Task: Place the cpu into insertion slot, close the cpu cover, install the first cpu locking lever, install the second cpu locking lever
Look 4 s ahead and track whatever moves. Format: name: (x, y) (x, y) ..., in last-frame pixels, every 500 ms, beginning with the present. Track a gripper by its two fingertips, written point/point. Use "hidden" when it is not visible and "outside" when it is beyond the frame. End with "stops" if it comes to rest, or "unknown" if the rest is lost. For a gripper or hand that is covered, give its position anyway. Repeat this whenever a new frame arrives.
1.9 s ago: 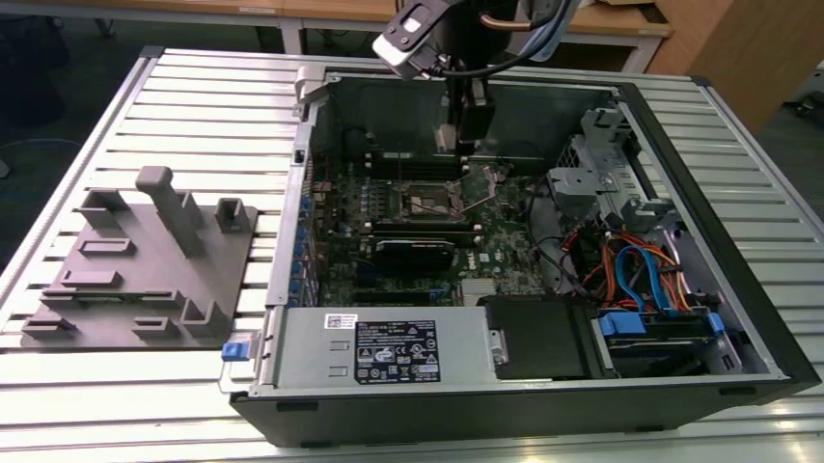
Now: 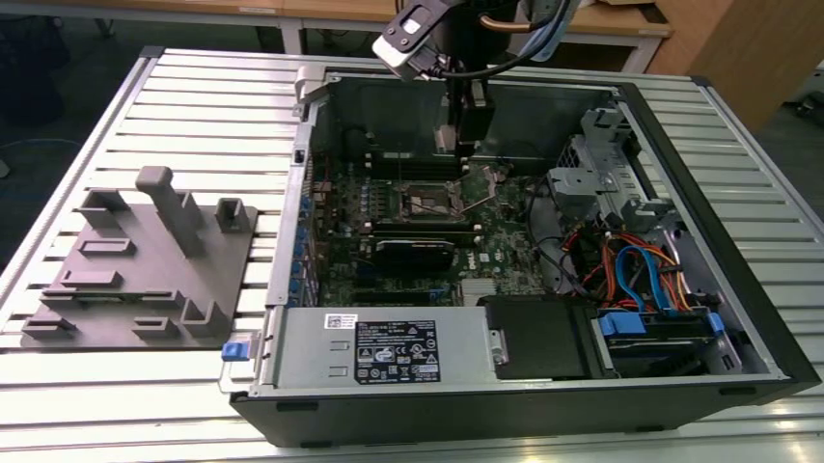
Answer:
silver CPU chip: (455, 138) (455, 139) (453, 142) (451, 146) (449, 152) (448, 155) (446, 159) stops
gripper: (460, 164)/(454, 139) (460, 166)/(454, 140) (457, 169)/(451, 143) (456, 173)/(450, 148) (454, 178)/(449, 153) (453, 183)/(448, 158) (451, 187)/(446, 162) stops

